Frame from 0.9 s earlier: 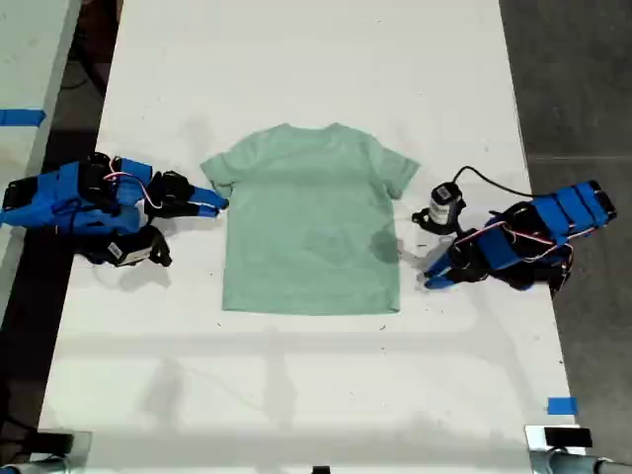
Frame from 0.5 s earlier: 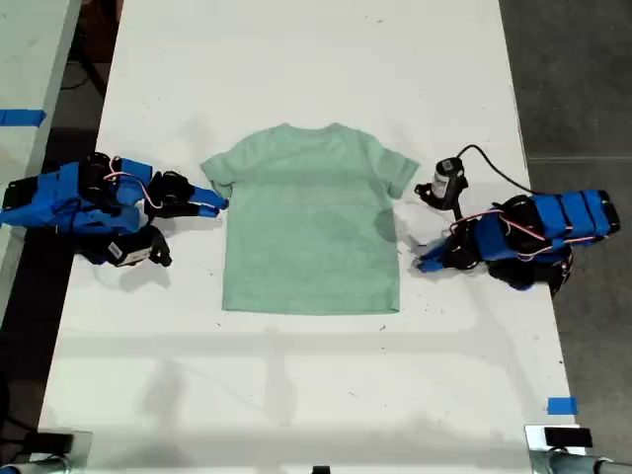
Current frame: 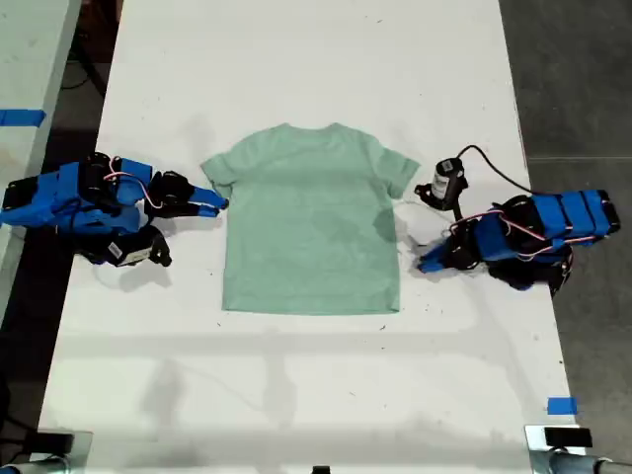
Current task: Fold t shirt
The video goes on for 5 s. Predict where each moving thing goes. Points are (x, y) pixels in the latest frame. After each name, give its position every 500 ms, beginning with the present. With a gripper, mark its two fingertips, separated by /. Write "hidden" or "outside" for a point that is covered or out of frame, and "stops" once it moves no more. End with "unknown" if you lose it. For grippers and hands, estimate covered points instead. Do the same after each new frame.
robot's left gripper: (220, 216)/(224, 212) (220, 207)/(224, 203) (219, 198)/(223, 194) (220, 210)/(224, 206) stops
robot's right gripper: (425, 262)/(423, 266) (419, 271)/(417, 272) (422, 203)/(405, 202) (437, 172)/(408, 165) (417, 175)/(398, 169) (413, 175)/(411, 174) (397, 149)/(395, 149) (333, 161)/(331, 161) (314, 178)/(300, 180) (351, 162)/(335, 162) (437, 219)/(425, 217)

